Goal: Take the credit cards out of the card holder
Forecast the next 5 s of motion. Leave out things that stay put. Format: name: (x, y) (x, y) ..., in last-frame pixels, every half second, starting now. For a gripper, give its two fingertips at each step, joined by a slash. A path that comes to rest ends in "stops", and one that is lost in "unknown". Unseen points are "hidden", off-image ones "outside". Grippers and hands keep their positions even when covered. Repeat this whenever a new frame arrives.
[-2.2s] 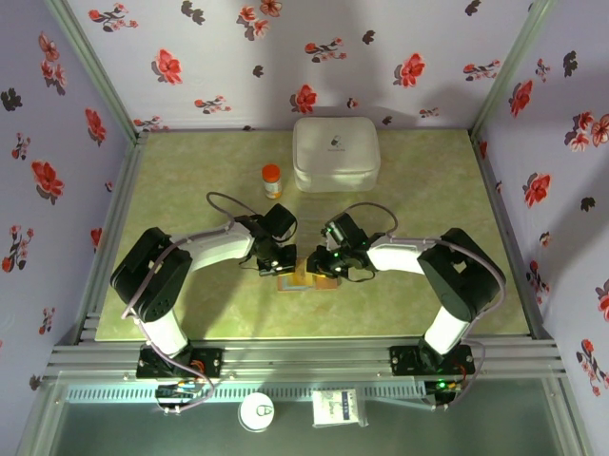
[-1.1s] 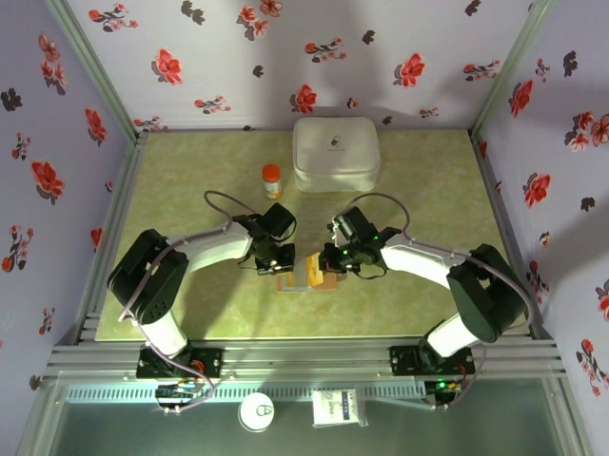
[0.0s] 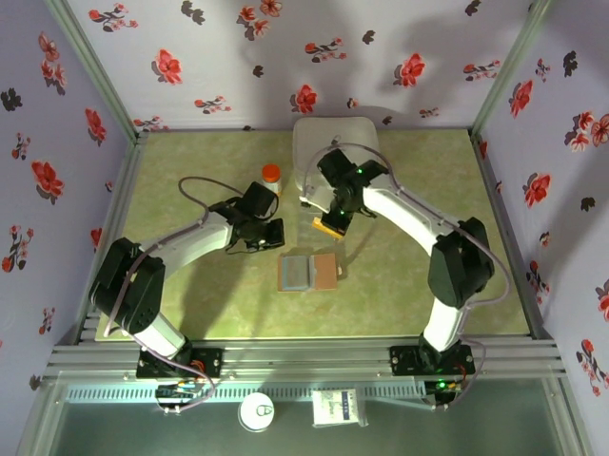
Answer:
robot's left gripper: (280, 242)/(280, 242) (278, 237)/(278, 237) (274, 240)/(274, 240) (271, 240)/(271, 240) (271, 240)/(271, 240) (271, 240)/(271, 240) (271, 241)/(271, 241) (277, 245)/(277, 245) (281, 255)/(281, 255) (278, 270)/(278, 270) (279, 270)/(279, 270)
robot's right gripper: (330, 225)/(330, 225) (321, 221)/(321, 221) (317, 224)/(317, 223) (317, 218)/(317, 218) (319, 223)/(319, 222) (317, 232)/(317, 231) (314, 228)/(315, 222) (313, 215)/(316, 211) (304, 237)/(306, 237) (304, 258)/(312, 259) (298, 259)/(305, 260)

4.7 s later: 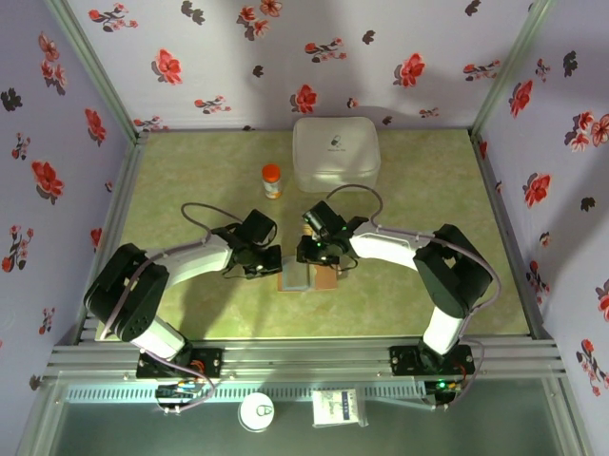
robot's left gripper: (279, 270)/(279, 270) (279, 271)/(279, 271) (277, 275)/(277, 275) (276, 276)/(276, 276) (282, 266)/(284, 265) (290, 267)/(295, 265) (294, 269)/(297, 267) (302, 268)/(308, 265) (318, 262)/(329, 258) stops
robot's right gripper: (301, 258)/(309, 259) (297, 261)/(306, 263) (297, 266)/(306, 267) (301, 267)/(309, 268) (303, 268)/(311, 270) (303, 269)/(311, 270) (303, 268)/(311, 269) (313, 258)/(321, 259) (336, 255)/(345, 257) stops

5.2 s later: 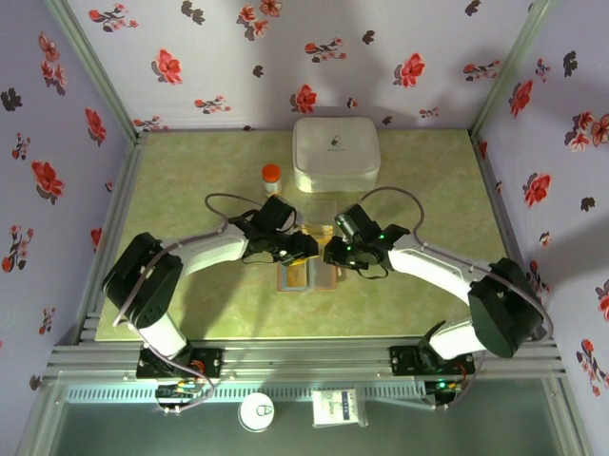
robot's left gripper: (307, 259)/(317, 254) (287, 264)/(294, 261) (287, 263)/(287, 263) (285, 270)/(285, 270) (284, 273)/(284, 273) (284, 274)/(284, 274) (283, 275)/(283, 275) (286, 269)/(286, 269) (290, 274)/(290, 274) stops
robot's right gripper: (328, 257)/(337, 259) (313, 261)/(321, 263) (305, 261)/(312, 262) (299, 265)/(306, 266) (299, 265)/(305, 266) (301, 268)/(307, 269) (305, 269)/(311, 270) (306, 267)/(313, 269) (308, 272)/(314, 273) (306, 271)/(310, 273) (308, 271)/(309, 272)

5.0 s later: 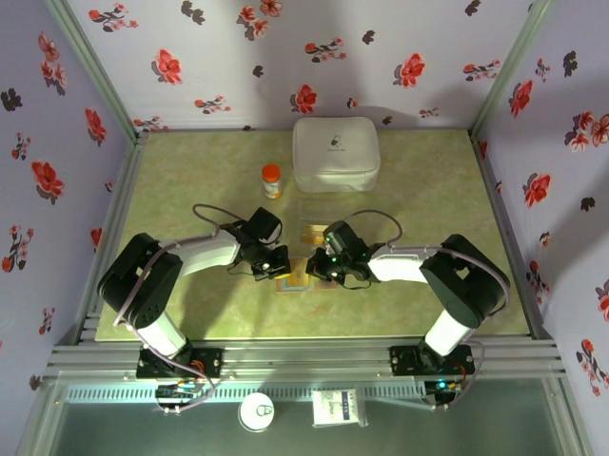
second yellow credit card: (300, 273) (305, 271) (309, 270) (313, 263) (315, 249) (316, 235) (317, 225) (318, 223) (318, 226) (318, 229) (317, 232)
robot's left gripper: (289, 274)/(289, 274) (289, 274)/(289, 274) (286, 274)/(286, 274) (286, 270)/(286, 270) (280, 260)/(280, 260) (275, 255)/(275, 255) (274, 252)/(274, 252) stops
robot's right gripper: (308, 271)/(309, 272) (315, 268)/(316, 269) (319, 268)/(319, 268) (319, 259)/(319, 259) (322, 245)/(322, 244) (320, 230)/(320, 230) (317, 219)/(317, 219) (318, 216)/(319, 216) (320, 223)/(320, 222) (317, 222)/(319, 218) (311, 217)/(314, 215)

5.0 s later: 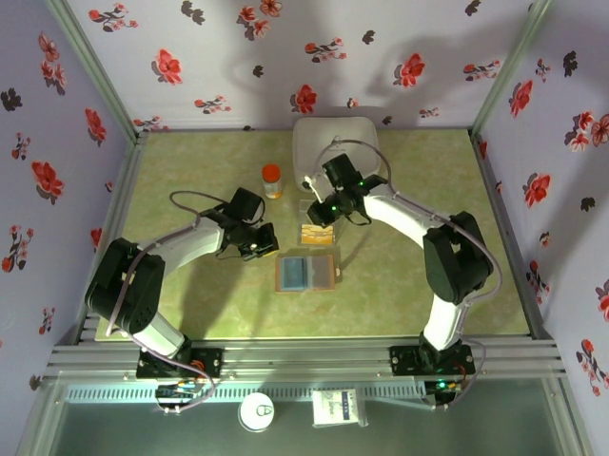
robot's left gripper: (276, 249)/(276, 249) (274, 260)/(274, 260) (277, 266)/(277, 266) (277, 269)/(277, 269) (277, 271)/(277, 271) (277, 270)/(277, 270) (277, 270)/(277, 270) (277, 271)/(277, 271) (279, 263)/(279, 263) (288, 264)/(291, 262) (288, 268)/(293, 265)
robot's right gripper: (311, 218)/(314, 216) (296, 236)/(298, 235) (299, 243)/(302, 243) (293, 250)/(299, 251) (292, 261)/(300, 262) (291, 266)/(299, 267) (295, 269)/(303, 271) (299, 270)/(307, 271) stops

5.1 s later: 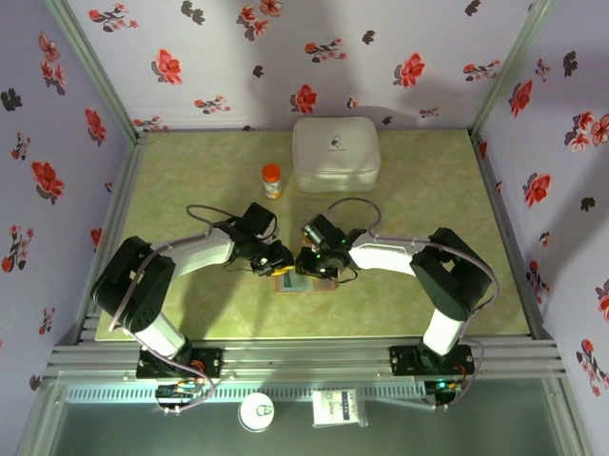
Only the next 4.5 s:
robot's left gripper: (287, 269)/(293, 267) (288, 271)/(293, 268) (290, 269)/(292, 268) (291, 270)/(293, 268) (298, 263)/(301, 262) (316, 262)/(321, 260) (304, 259)/(308, 257) (279, 271)/(281, 269) stops
robot's right gripper: (300, 271)/(308, 272) (299, 271)/(307, 272) (300, 271)/(308, 272) (302, 265)/(309, 267) (313, 258)/(320, 261) (333, 256)/(341, 259) (335, 262)/(342, 265) (312, 275)/(320, 277) (303, 267)/(311, 269) (321, 274)/(334, 276)

